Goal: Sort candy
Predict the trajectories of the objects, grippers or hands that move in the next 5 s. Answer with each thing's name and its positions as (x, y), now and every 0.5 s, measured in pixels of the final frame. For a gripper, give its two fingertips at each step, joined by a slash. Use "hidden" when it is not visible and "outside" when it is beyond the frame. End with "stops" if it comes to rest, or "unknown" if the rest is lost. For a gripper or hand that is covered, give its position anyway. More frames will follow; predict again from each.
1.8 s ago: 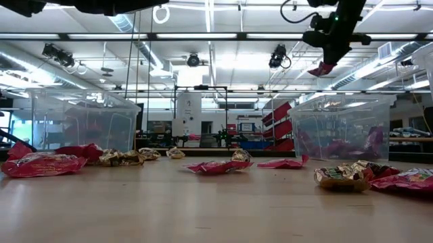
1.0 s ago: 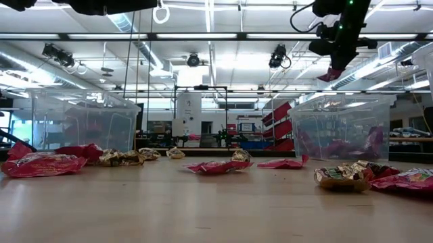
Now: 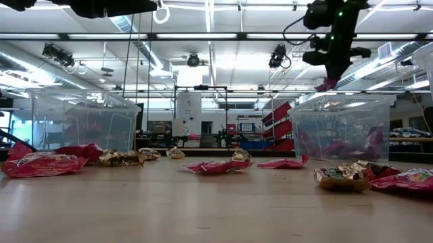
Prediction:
small red candy packet: (327, 84) (326, 106) (324, 113) (327, 122) (334, 146) stops
robot's left gripper: (157, 7)/(157, 7) (156, 11)/(156, 11) (156, 14)/(156, 14) (156, 14)/(156, 14) (153, 28)/(153, 28) (137, 54)/(137, 54) (129, 68)/(129, 68) stops
robot's right gripper: (330, 84)/(331, 84) (327, 101)/(328, 101) (325, 107)/(326, 107) (324, 107)/(328, 106) (317, 93)/(322, 92) (295, 68)/(297, 69) (283, 72)/(283, 73) (285, 105)/(282, 104) (299, 135)/(291, 132) (307, 159)/(299, 154) (303, 159)/(296, 154)

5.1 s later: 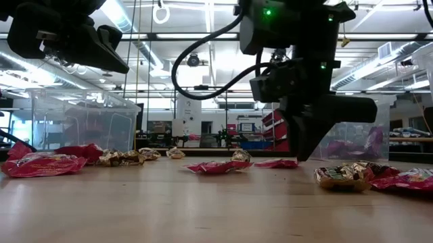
red Skittles packet: (279, 163) (277, 163) (284, 157) (270, 140) (219, 103) (195, 88) (187, 83) (207, 160) (207, 160) (207, 160) (211, 158)
robot's left gripper: (127, 71)/(127, 71) (127, 71)/(127, 71) (135, 59)/(135, 59) (159, 68)/(157, 69) (176, 75)/(170, 77) (179, 75)/(173, 76) (184, 79)/(179, 79) (179, 87)/(178, 87) (171, 103)/(170, 104) (161, 116)/(159, 117) (162, 122)/(161, 123)
robot's right gripper: (303, 159)/(296, 155) (299, 159)/(296, 158) (299, 153)/(299, 153) (268, 115)/(268, 115) (220, 67)/(220, 67) (195, 53)/(195, 53) (184, 45)/(184, 45) (188, 50)/(188, 50) (216, 97)/(216, 97) (235, 137)/(234, 136) (223, 158)/(221, 149)

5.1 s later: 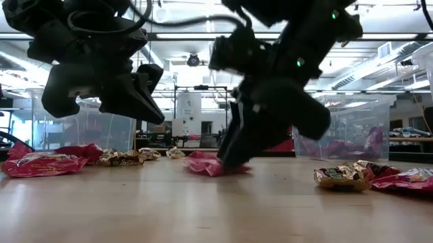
red Skittles packet: (211, 158) (213, 159) (213, 149) (212, 139) (214, 148) (218, 164) stops
crumpled red Skittles packet: (216, 167) (216, 166) (211, 135) (205, 103) (190, 82) (173, 66) (169, 60) (171, 58) (164, 53) (140, 55) (119, 63)
robot's left gripper: (163, 121)/(161, 122) (165, 119)/(163, 120) (172, 111)/(171, 112) (177, 64)/(176, 64) (163, 57)/(148, 61) (165, 59)/(145, 64) (164, 58)/(158, 60) (166, 61)/(166, 61) (154, 44)/(154, 44) (131, 41)/(132, 41) (117, 64)/(117, 64)
robot's right gripper: (226, 168)/(222, 157) (225, 173)/(224, 165) (222, 167)/(222, 166) (215, 107)/(215, 107) (184, 61)/(184, 61) (177, 57)/(177, 58) (171, 49)/(172, 50) (199, 45)/(205, 60) (231, 49)/(238, 58) (229, 61)/(235, 67) (224, 60)/(230, 66)

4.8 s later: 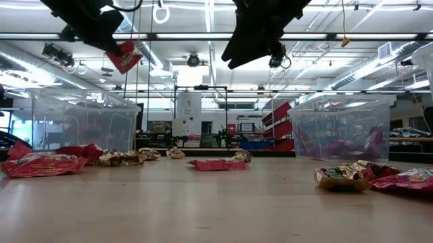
red Skittles packet: (218, 165) (218, 165) (218, 165) (218, 165) (218, 165) (218, 165) (218, 165) (218, 165) (218, 164) (213, 154) (188, 113)
crumpled red Skittles packet: (124, 57) (109, 76) (94, 95) (91, 112) (89, 115) (90, 135) stops
robot's left gripper: (121, 55)/(121, 55) (107, 75)/(107, 75) (89, 91)/(89, 91) (87, 110)/(87, 110) (86, 111)/(86, 111) (85, 111)/(86, 112) (102, 99)/(103, 99) (132, 63)/(133, 63) (140, 61)/(140, 60) (143, 60)/(143, 59) (140, 46)/(139, 45)
robot's right gripper: (224, 60)/(230, 66) (223, 63)/(228, 68) (222, 80)/(228, 85) (220, 77)/(225, 83) (218, 75)/(224, 81) (218, 75)/(224, 81) (218, 77)/(223, 82) (222, 127)/(222, 126) (226, 157)/(226, 153) (232, 169)/(232, 166) (221, 150)/(221, 150)

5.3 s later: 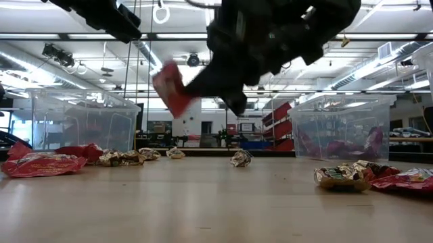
red Skittles packet: (173, 88) (169, 69) (172, 69) (173, 68) (173, 69) (173, 69) (171, 70) (168, 68) (158, 59) (145, 51) (128, 55)
robot's left gripper: (140, 37)/(138, 36) (143, 53)/(140, 52) (152, 55)/(149, 54) (157, 60)/(152, 58) (165, 69)/(153, 66) (168, 74)/(156, 71) (165, 72)/(158, 70) (157, 77)/(156, 77) (149, 68)/(148, 68) (139, 51)/(139, 51) (116, 58)/(116, 58)
robot's right gripper: (183, 91)/(183, 91) (177, 67)/(177, 67) (181, 64)/(181, 64) (180, 63)/(180, 63) (180, 62)/(180, 62) (180, 64)/(180, 64) (180, 64)/(180, 64) (181, 59)/(181, 68) (186, 50)/(185, 69) (184, 52)/(184, 70) (182, 57)/(182, 74)

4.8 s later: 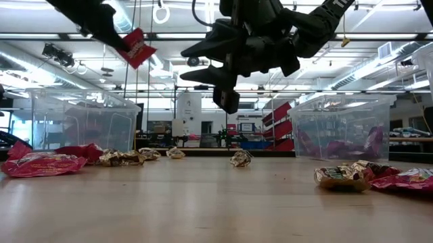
red Skittles packet: (136, 49) (116, 65) (103, 79) (98, 96) (93, 109) (94, 116) (95, 118) stops
robot's left gripper: (128, 51)/(128, 51) (108, 66)/(108, 66) (92, 77)/(92, 78) (89, 94)/(89, 95) (86, 105)/(86, 105) (85, 114)/(85, 114) (89, 114)/(89, 114) stops
robot's right gripper: (183, 54)/(183, 72) (181, 59)/(181, 75) (180, 61)/(180, 77) stops

